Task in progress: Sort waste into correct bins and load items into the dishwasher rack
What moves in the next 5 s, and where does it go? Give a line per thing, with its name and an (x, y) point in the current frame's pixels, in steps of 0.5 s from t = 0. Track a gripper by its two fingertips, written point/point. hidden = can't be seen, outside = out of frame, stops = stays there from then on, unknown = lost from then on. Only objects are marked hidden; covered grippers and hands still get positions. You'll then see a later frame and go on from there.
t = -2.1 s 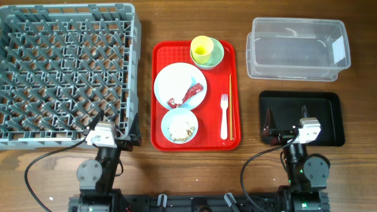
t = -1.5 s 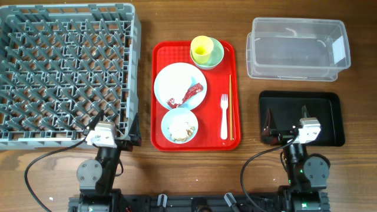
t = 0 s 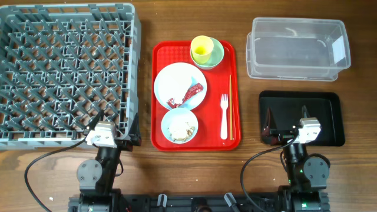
robot's left gripper: (104, 111)/(136, 114) (104, 111)/(136, 114) (104, 111)/(136, 114) (104, 111)/(136, 114) (104, 111)/(136, 114) (139, 113)/(162, 135) (125, 110)/(152, 123) (106, 111)/(136, 114) (98, 113)/(129, 112) stops
robot's right gripper: (269, 108)/(302, 106) (269, 108)/(302, 106) (269, 108)/(302, 106) (269, 108)/(302, 106) (269, 108)/(302, 106) (269, 108)/(302, 106) (269, 108)/(302, 106) (269, 108)/(302, 106) (266, 114)/(276, 103) (235, 89)/(248, 83) (185, 74)/(210, 66)

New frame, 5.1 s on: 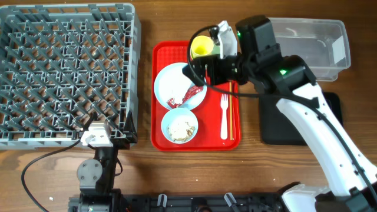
crumpled white napkin: (180, 88) (180, 88) (180, 88) (179, 65) (247, 31) (274, 43) (275, 47) stops
red wrapper: (185, 96) (185, 96) (185, 96) (185, 96) (185, 96) (185, 96) (185, 96) (185, 96) (184, 97) (227, 62) (271, 30)
robot's right gripper: (183, 69)/(208, 65) (174, 81)/(188, 81) (179, 79)/(190, 79) (185, 80)/(185, 80) (269, 23)/(270, 23) (254, 21)/(271, 33) (179, 89)/(192, 93) (177, 90)/(188, 96) (180, 95)/(186, 98) (184, 79)/(184, 79) (291, 16)/(295, 21)

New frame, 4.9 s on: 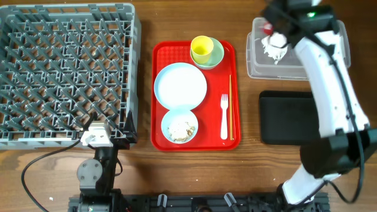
red wrapper: (270, 27) (272, 40) (273, 49) stops
light blue bowl: (180, 125) (180, 125) (180, 125) (180, 125) (180, 125) (183, 126) (197, 126) (197, 126) (199, 126) (216, 109) (285, 86)
rice and food scraps: (181, 130) (181, 130) (181, 130) (181, 130) (181, 130) (184, 130) (198, 130) (198, 130) (197, 132) hidden (284, 91)
robot's right gripper: (284, 15)/(284, 15) (260, 15)/(283, 31) (176, 102)/(204, 97) (153, 129)/(167, 124) (153, 122)/(167, 121) (164, 124)/(176, 124) (179, 118)/(191, 118) (178, 128)/(185, 127) (183, 133)/(183, 133) (202, 113)/(202, 113) (267, 80)/(267, 81)

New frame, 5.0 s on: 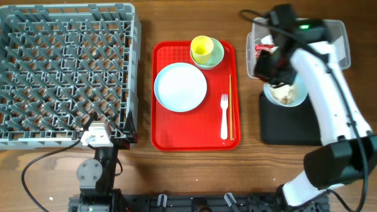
light blue bowl: (285, 86) (294, 110) (298, 110) (301, 110) (305, 105) (305, 101) (305, 101) (302, 102) (283, 96) (278, 87) (273, 83)
rice and food scraps: (284, 91) (299, 114) (301, 125) (308, 127) stops
robot's right gripper: (267, 80)/(267, 81) (286, 98)/(286, 98) (296, 99)/(296, 100) (306, 96)/(305, 96) (310, 92)/(310, 93) (314, 87)/(313, 88) (313, 89)/(313, 89) (309, 95)/(309, 95) (276, 86)/(276, 86) (273, 71)/(273, 71) (293, 65)/(293, 65)

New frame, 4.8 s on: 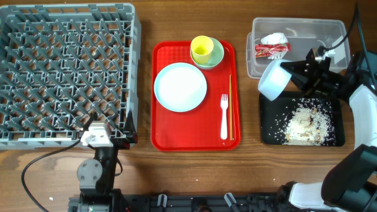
light blue bowl: (274, 79) (271, 89) (212, 114) (185, 127) (182, 130) stops
robot's left gripper: (97, 113)/(129, 112) (97, 113)/(129, 112) (97, 113)/(129, 112) (97, 113)/(129, 112) (97, 113)/(129, 112) (97, 113)/(129, 112) (97, 113)/(129, 112) (98, 113)/(129, 112) (97, 113)/(129, 112) (97, 113)/(129, 112) (125, 106)/(150, 127)
robot's right gripper: (281, 65)/(281, 65) (285, 73)/(285, 73) (190, 114)/(190, 114) (167, 124)/(175, 124) (206, 68)/(235, 77) (254, 56)/(282, 70) (229, 86)/(258, 94) (276, 66)/(305, 82) (257, 64)/(281, 81) stops

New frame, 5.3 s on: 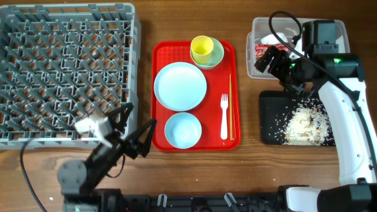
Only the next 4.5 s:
robot's left gripper: (132, 104)/(153, 117) (152, 79)/(173, 79) (158, 94)/(185, 95) (165, 79)/(194, 84) (182, 87)/(210, 94) (185, 89)/(213, 96) (186, 88)/(213, 95) (186, 77)/(214, 84) (181, 63)/(208, 76) (204, 22)/(229, 37)

